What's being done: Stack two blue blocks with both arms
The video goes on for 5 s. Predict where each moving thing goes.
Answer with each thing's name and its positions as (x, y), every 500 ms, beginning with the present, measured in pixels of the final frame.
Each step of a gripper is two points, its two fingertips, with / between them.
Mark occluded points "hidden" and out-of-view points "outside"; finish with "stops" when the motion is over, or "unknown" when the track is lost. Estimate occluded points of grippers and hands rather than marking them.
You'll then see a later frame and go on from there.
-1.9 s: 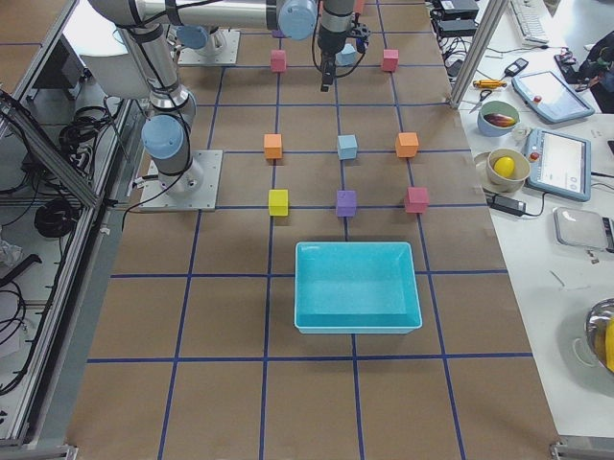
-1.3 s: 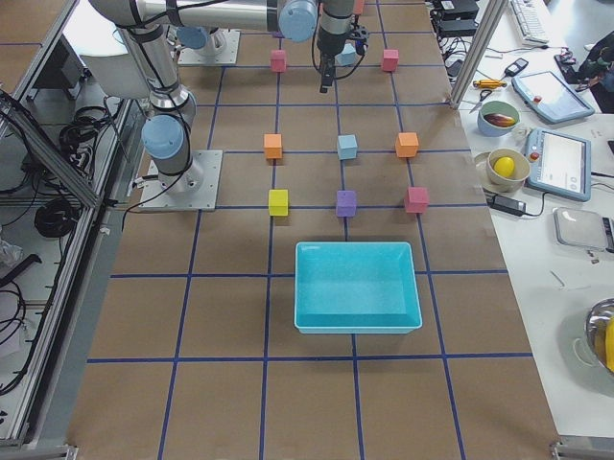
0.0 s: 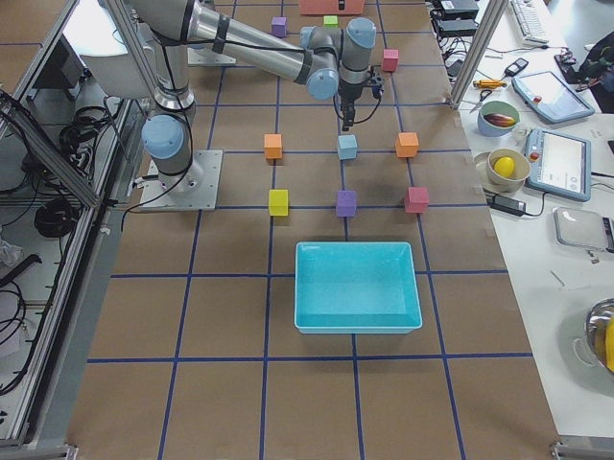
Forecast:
light blue block: (347, 147) (347, 147) (347, 147) (351, 146) (366, 138) (382, 125) (386, 113) (389, 102) stops
robot's left gripper: outside/(342, 11) (348, 8)/(349, 20) (350, 17)/(352, 29) (350, 23)/(352, 35) (349, 31)/(353, 44) (345, 42)/(350, 55) (345, 50)/(348, 59) (347, 50)/(348, 57) (351, 45)/(352, 52) (355, 43)/(356, 50) (361, 40)/(362, 47)
robot's right gripper: (343, 112)/(345, 131) (339, 128)/(341, 146) (345, 133)/(347, 151) (346, 139)/(347, 152) (365, 133)/(366, 143) (383, 116)/(384, 126) (390, 98)/(391, 108) (390, 95)/(390, 104) (386, 95)/(386, 104) (386, 92)/(386, 106) (389, 82)/(389, 99)

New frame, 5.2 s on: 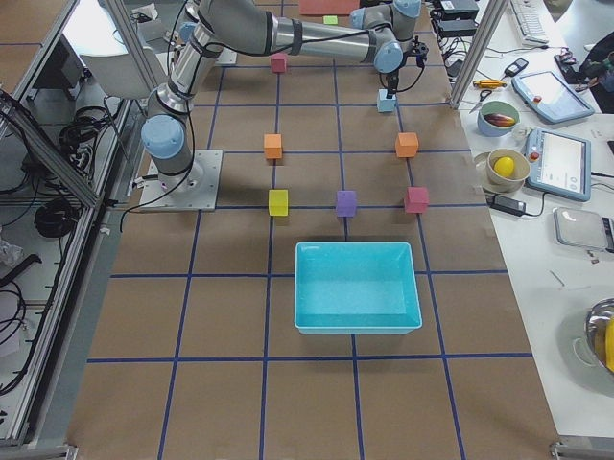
light blue block: hidden hidden (385, 71) (385, 74) (386, 79) (387, 84) stops
robot's left gripper: (365, 39)/(366, 46) (377, 48)/(380, 54) (387, 63)/(390, 70) (382, 73)/(384, 81) (385, 78)/(388, 86) (386, 80)/(389, 88) (387, 80)/(389, 88) (388, 82)/(390, 89) (388, 79)/(391, 91) (388, 56)/(392, 69) outside/(374, 8)
robot's right gripper: (389, 80)/(389, 98) (385, 81)/(385, 100) (366, 80)/(364, 99) (348, 73)/(346, 92) (346, 72)/(343, 92) (342, 72)/(340, 92) (340, 68)/(338, 87) stops

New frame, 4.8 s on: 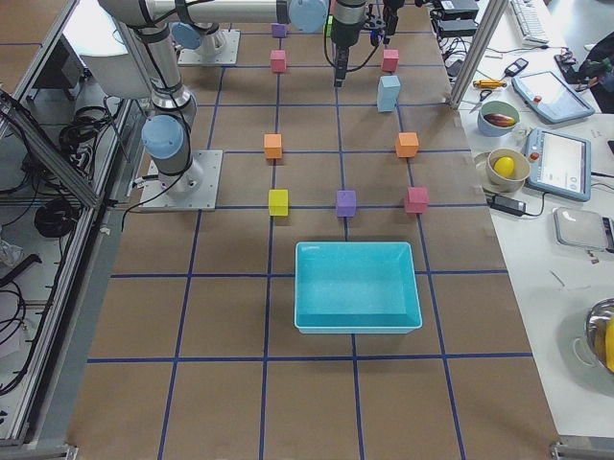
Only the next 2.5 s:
robot's left gripper: (383, 27)/(385, 39) outside outside outside stops

